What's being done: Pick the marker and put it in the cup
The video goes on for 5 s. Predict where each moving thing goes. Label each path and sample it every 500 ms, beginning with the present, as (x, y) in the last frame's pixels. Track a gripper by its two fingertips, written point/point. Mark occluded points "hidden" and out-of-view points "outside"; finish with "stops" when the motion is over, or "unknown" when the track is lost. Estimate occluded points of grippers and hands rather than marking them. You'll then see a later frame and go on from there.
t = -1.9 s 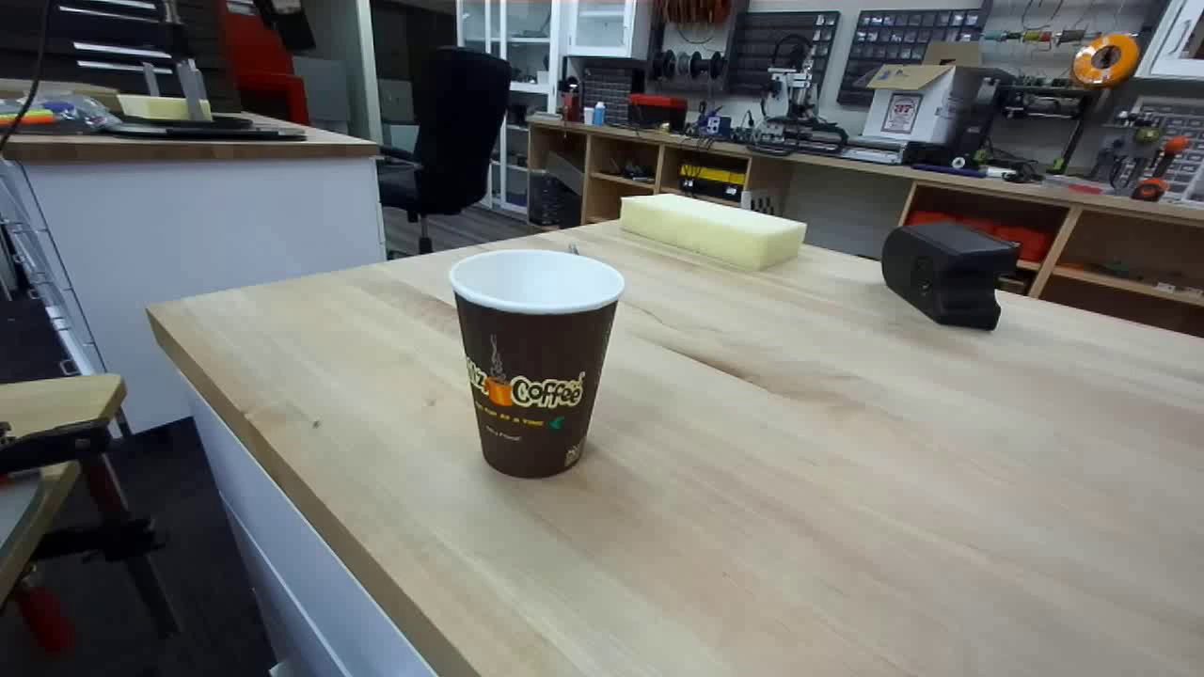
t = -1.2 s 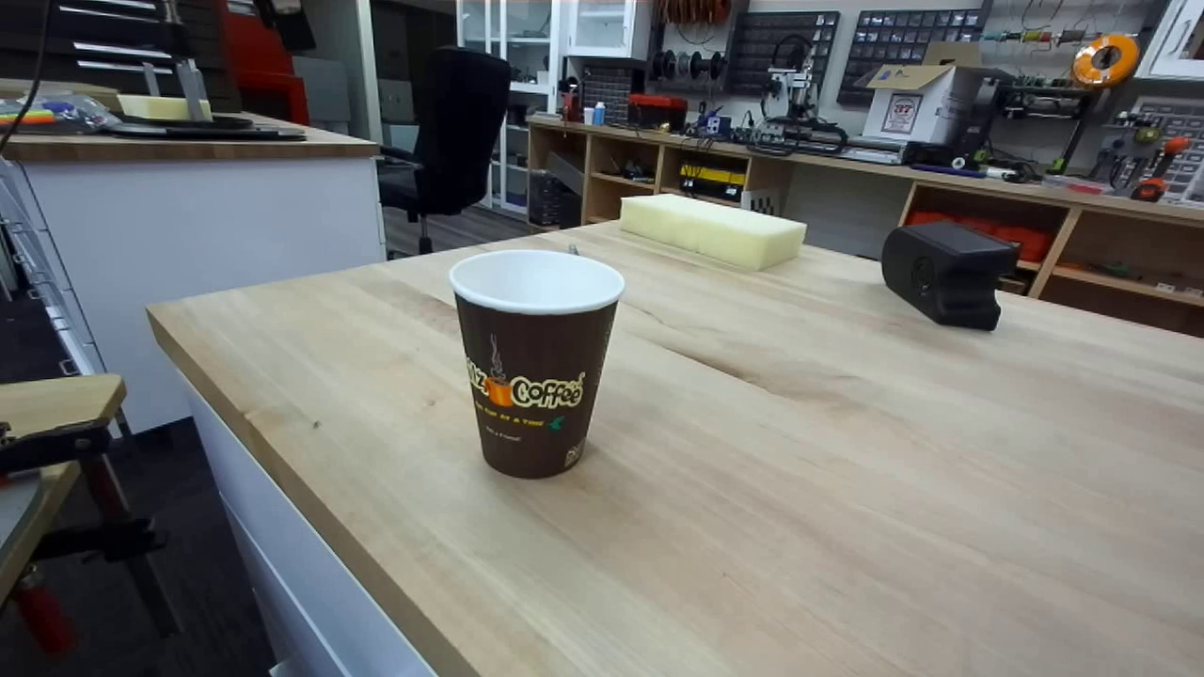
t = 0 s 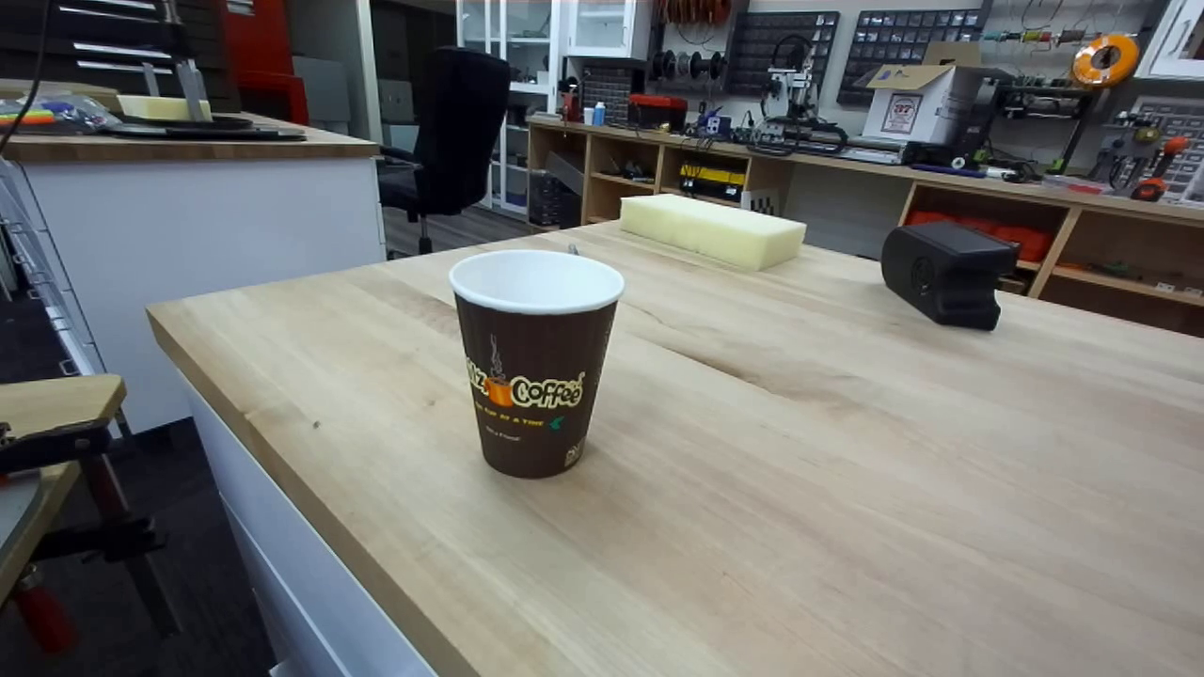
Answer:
gripper: outside outside (557, 82)/(456, 70) (622, 110)/(535, 103) (602, 188)/(524, 166) (580, 247)/(506, 228) (583, 248)/(511, 235) (596, 247)/(523, 237) (621, 251)/(548, 244) (610, 269)/(541, 257) (600, 275)/(550, 266)

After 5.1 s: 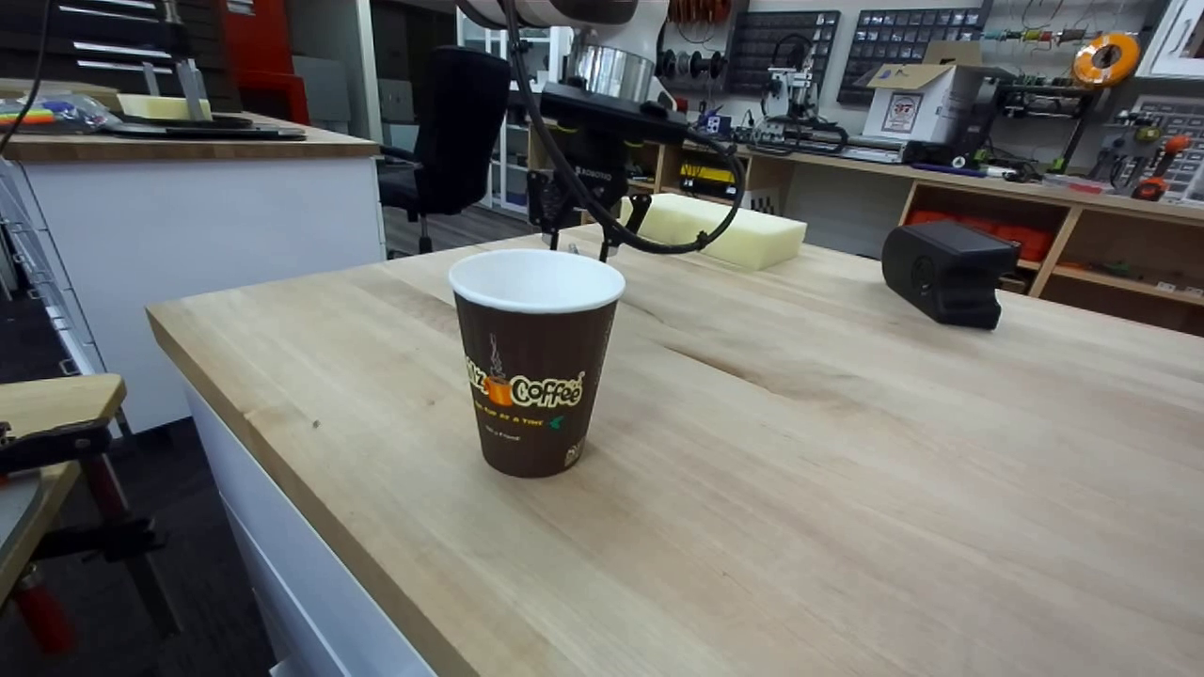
grey marker with black cap: (576, 267) (562, 243) (547, 218) (527, 191) (425, 130) (322, 68) (292, 35) (298, 16) (331, 19) (386, 49) (435, 98)
gripper: (598, 275)/(552, 267) (583, 276)/(572, 275) (572, 273)/(562, 270) (536, 203)/(523, 199) (411, 48)/(396, 44) outside outside outside outside outside (331, 20)/(311, 20)

